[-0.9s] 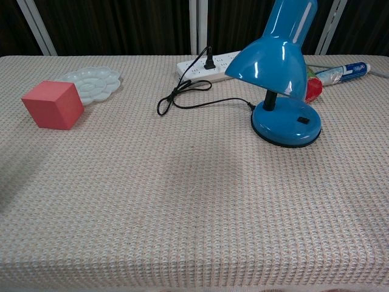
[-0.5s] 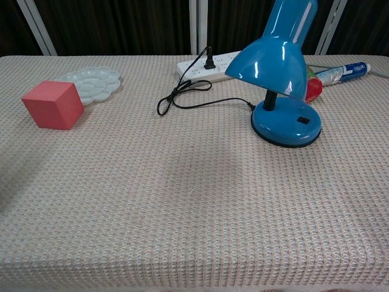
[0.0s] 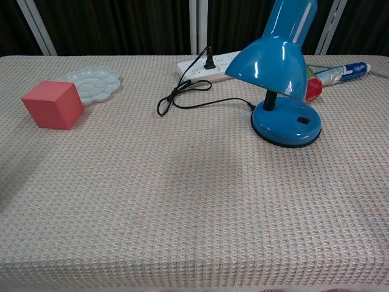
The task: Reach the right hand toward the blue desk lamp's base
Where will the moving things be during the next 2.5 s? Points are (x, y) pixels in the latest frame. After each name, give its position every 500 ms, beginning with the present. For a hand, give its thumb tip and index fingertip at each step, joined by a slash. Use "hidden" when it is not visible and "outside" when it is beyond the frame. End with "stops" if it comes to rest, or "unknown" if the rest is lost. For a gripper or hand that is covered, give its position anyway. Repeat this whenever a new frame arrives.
right robot hand: outside outside (388, 137)/(368, 85) (357, 156)/(325, 108) (343, 160)/(310, 115) (335, 162)/(301, 119)

